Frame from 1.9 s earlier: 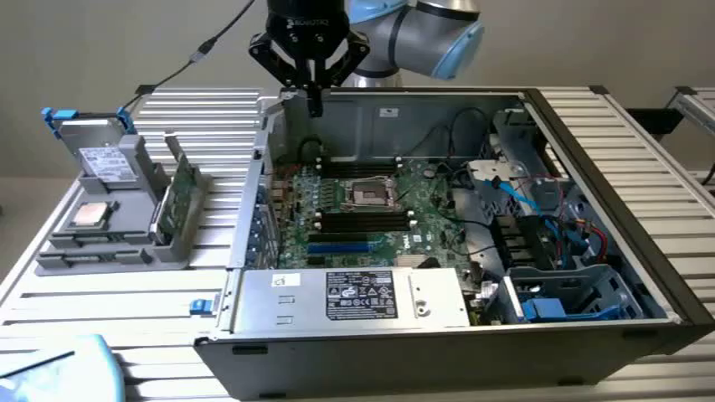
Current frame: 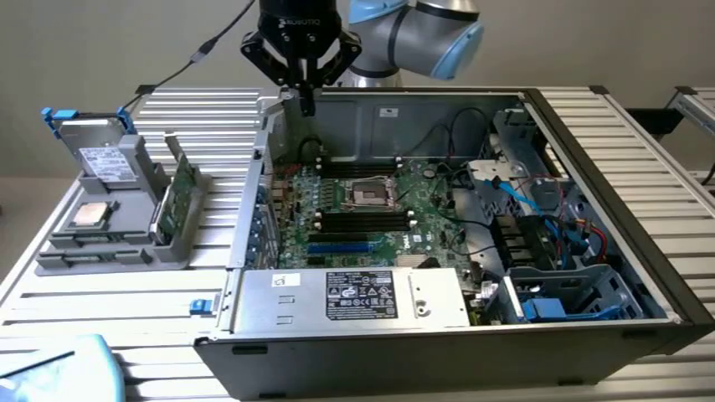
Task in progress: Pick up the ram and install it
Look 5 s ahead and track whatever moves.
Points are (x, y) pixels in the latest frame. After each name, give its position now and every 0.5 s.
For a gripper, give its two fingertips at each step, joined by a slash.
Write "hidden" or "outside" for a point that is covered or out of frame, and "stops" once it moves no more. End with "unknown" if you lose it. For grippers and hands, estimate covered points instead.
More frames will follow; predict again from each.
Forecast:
gripper: (309, 110)/(308, 110) (292, 110)/(291, 110) (274, 112)/(274, 112) (257, 113)/(256, 113) (239, 114)/(239, 114) (221, 114)/(221, 114) (203, 114)/(203, 114) (185, 114)/(185, 114) (167, 113)/(166, 113) (149, 113)/(148, 113) (130, 113)/(130, 113)

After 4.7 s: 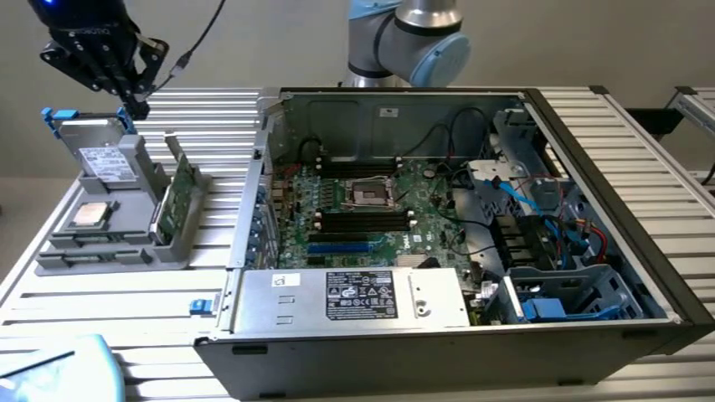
gripper: (141, 113)/(141, 113) (123, 113)/(123, 113) (104, 115)/(103, 115) (84, 117)/(84, 117) (73, 120)/(72, 120) (63, 123)/(62, 123) (51, 132)/(50, 132) stops

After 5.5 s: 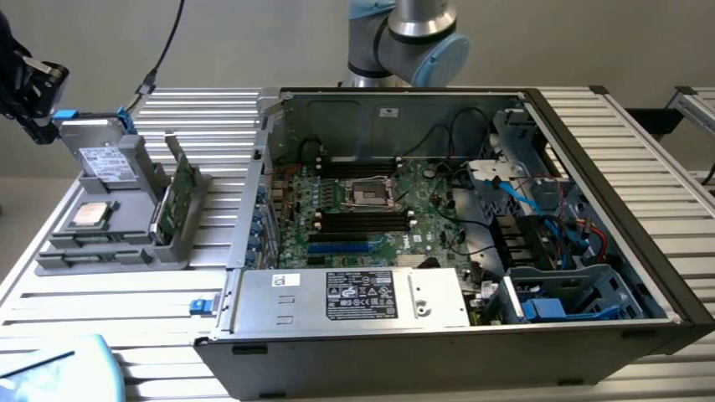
gripper: (48, 135)/(47, 135) (49, 136)/(49, 136) (49, 136)/(48, 136) (47, 137)/(46, 137) (45, 138)/(45, 138) (44, 139)/(44, 139) (44, 141)/(43, 141) (43, 144)/(42, 144) (42, 147)/(41, 148) (41, 150)/(41, 151) (41, 154)/(40, 154)

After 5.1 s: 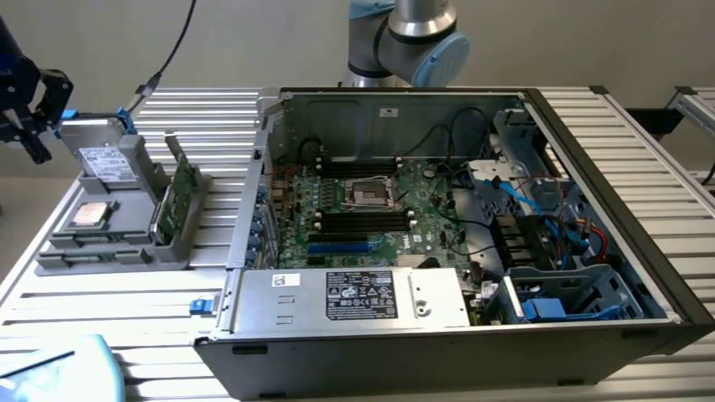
gripper: (40, 154)/(40, 154) (40, 157)/(39, 158) (39, 161)/(39, 161) (39, 163)/(39, 164) (39, 166)/(38, 167) (38, 169)/(38, 169) (38, 171)/(38, 171) (42, 173)/(42, 174) (49, 175)/(49, 175) (56, 176)/(56, 176) (61, 175)/(61, 175)

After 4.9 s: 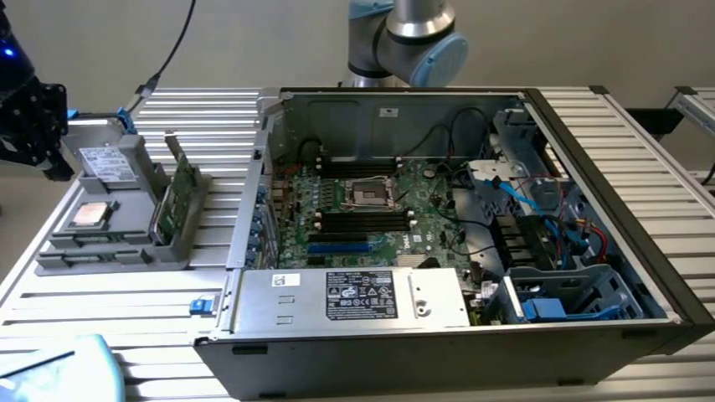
gripper: (61, 176)/(60, 176) (62, 174)/(62, 174) (62, 174)/(62, 174) (61, 174)/(61, 175) (60, 174)/(60, 175) (63, 171)/(57, 179) (65, 167)/(54, 183) (67, 173)/(55, 188) (67, 180)/(56, 195) (68, 187)/(57, 203) (70, 195)/(59, 212)

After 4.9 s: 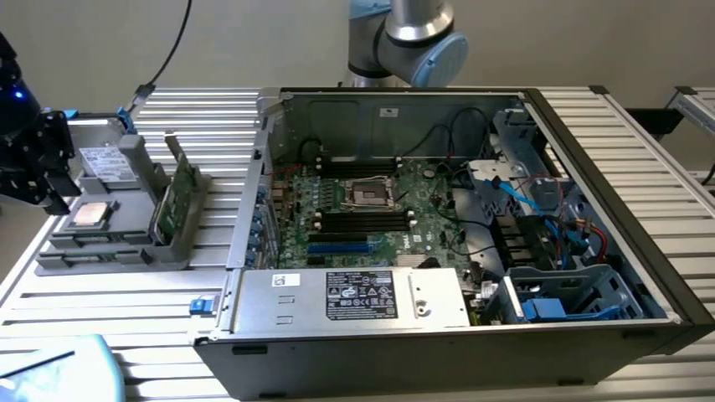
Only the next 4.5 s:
gripper: (70, 194)/(59, 210) (71, 201)/(61, 218) (73, 208)/(63, 224) (75, 214)/(66, 231) (78, 220)/(69, 236) (80, 225)/(72, 242) (83, 230)/(76, 246) (86, 234)/(79, 251) (89, 238)/(83, 255) (94, 242)/(88, 258)

